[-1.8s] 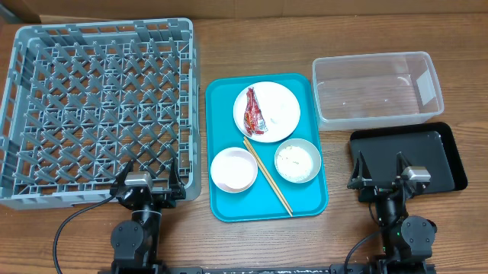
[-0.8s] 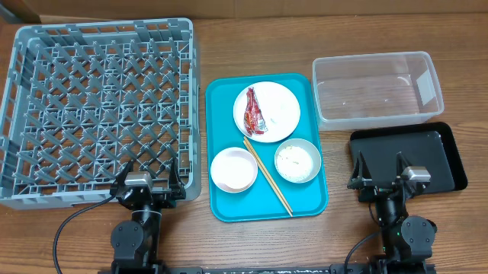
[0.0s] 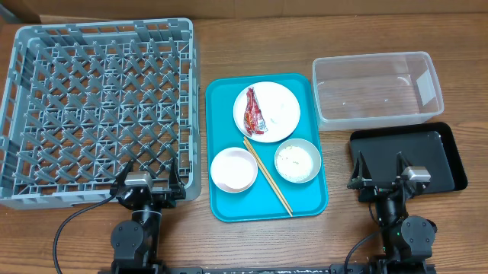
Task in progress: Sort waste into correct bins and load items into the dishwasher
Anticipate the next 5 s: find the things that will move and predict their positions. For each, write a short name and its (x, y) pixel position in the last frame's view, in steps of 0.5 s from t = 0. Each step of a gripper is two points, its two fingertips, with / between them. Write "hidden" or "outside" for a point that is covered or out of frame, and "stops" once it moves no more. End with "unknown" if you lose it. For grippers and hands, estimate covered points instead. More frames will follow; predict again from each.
robot's left gripper: (133, 162)/(173, 160) (133, 162)/(173, 160) (133, 162)/(173, 160) (130, 162)/(170, 158) (125, 167)/(166, 163) (122, 163)/(165, 157) (128, 153)/(170, 149) stops
robot's right gripper: (359, 152)/(397, 154) (359, 152)/(397, 154) (359, 152)/(397, 154) (359, 152)/(397, 154) (360, 151)/(397, 155) (348, 134)/(384, 138) (339, 102)/(376, 108) (283, 96)/(316, 90) (268, 101)/(297, 101) (269, 108)/(294, 112) (275, 114)/(283, 116)

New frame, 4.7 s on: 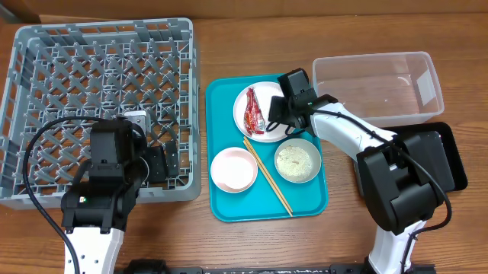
red wrapper: (254, 113) (254, 113) (254, 113) (254, 113) (254, 113) (254, 113) (254, 113) (269, 99) (308, 63) (347, 92) hidden
robot's right gripper: (272, 109)/(290, 113) (278, 115)/(282, 116) (305, 77)/(309, 78) (358, 76)/(364, 80) (341, 74)/(362, 84) (266, 102)/(289, 97) (252, 125)/(272, 118) (264, 123)/(264, 123) (315, 64)/(315, 64) (353, 87)/(372, 93) (314, 102)/(337, 106)

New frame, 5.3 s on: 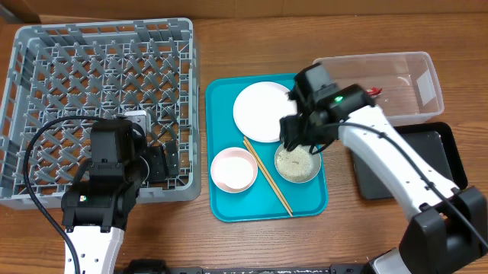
grey bowl: (297, 161) (297, 161) (300, 164) (302, 168) (304, 171) (304, 169) (321, 151) (357, 135) (380, 139) (393, 137) (408, 128)
white rice: (294, 162) hidden hidden hidden (303, 174) (302, 172) (320, 154) (359, 138) (385, 145) (393, 160) (401, 163)
robot's right gripper: (283, 140)/(305, 137) (273, 173)/(286, 170) (279, 171)/(285, 170) (282, 176)/(284, 176) (282, 178)/(288, 176) (284, 176)/(285, 176) (290, 145)/(290, 145) (340, 122)/(340, 122) (375, 124)/(375, 124) (391, 126)/(391, 126) (420, 118)/(420, 118)

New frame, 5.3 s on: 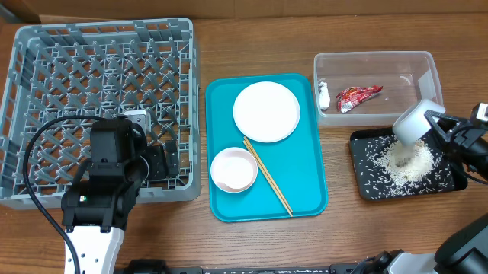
grey bowl: (418, 123) (422, 122) (422, 122) (371, 113) (319, 104) (274, 99) (259, 108) (254, 111) stops
white cup: (237, 173) (237, 173) (237, 173) (237, 173) (237, 173) (237, 173) (237, 173) (237, 173) (237, 173) (240, 169) (244, 145)
robot's right gripper: (425, 114)/(425, 114) (431, 114)/(431, 114) (430, 114)/(430, 114) (387, 116)/(387, 116) (304, 102)/(304, 102) (258, 110)/(258, 110) (249, 120)/(264, 113) (256, 126)/(274, 120) (248, 165)/(264, 158) (251, 172)/(253, 171) (268, 126)/(268, 126)

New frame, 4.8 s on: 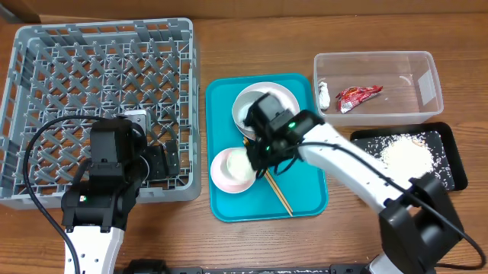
white cup: (243, 164) (246, 117) (245, 91) (237, 96) (232, 99) (232, 100) (192, 109) (132, 133) (116, 146) (118, 144) (120, 142)
robot's left gripper: (132, 152)/(174, 148) (173, 118)/(207, 120) (226, 90)/(233, 103) (228, 93)/(233, 106) (243, 95)/(245, 107) (242, 94)/(245, 104) (199, 108)/(216, 107) (111, 151)/(137, 141) (107, 155)/(131, 143) (114, 156)/(136, 145) (108, 144)/(131, 133)
robot's right gripper: (254, 160)/(254, 160) (277, 92)/(277, 92) (261, 90)/(261, 90) (253, 95)/(253, 95) (245, 101)/(245, 101) (243, 101)/(245, 99) (281, 110)/(292, 111) (315, 108)/(328, 109) stops

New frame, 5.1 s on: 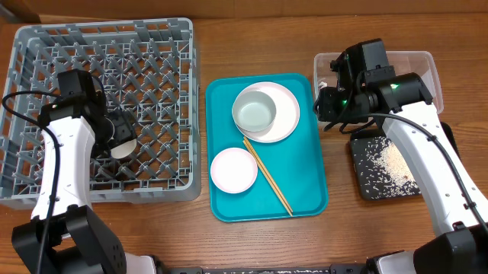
white cup: (120, 142) (122, 145) (124, 148) (125, 150) (124, 149) (128, 151) (128, 155) (128, 155) (129, 155) (126, 153) (125, 154)
robot's left gripper: (109, 145)/(131, 134) (109, 150)/(134, 138) (107, 151)/(136, 137) (111, 143)/(122, 138) (104, 121)/(106, 120) (120, 139)/(120, 139) (132, 166)/(133, 165) (120, 151)/(123, 150) (129, 153)/(129, 153) (124, 157)/(124, 157) (114, 149)/(122, 145)

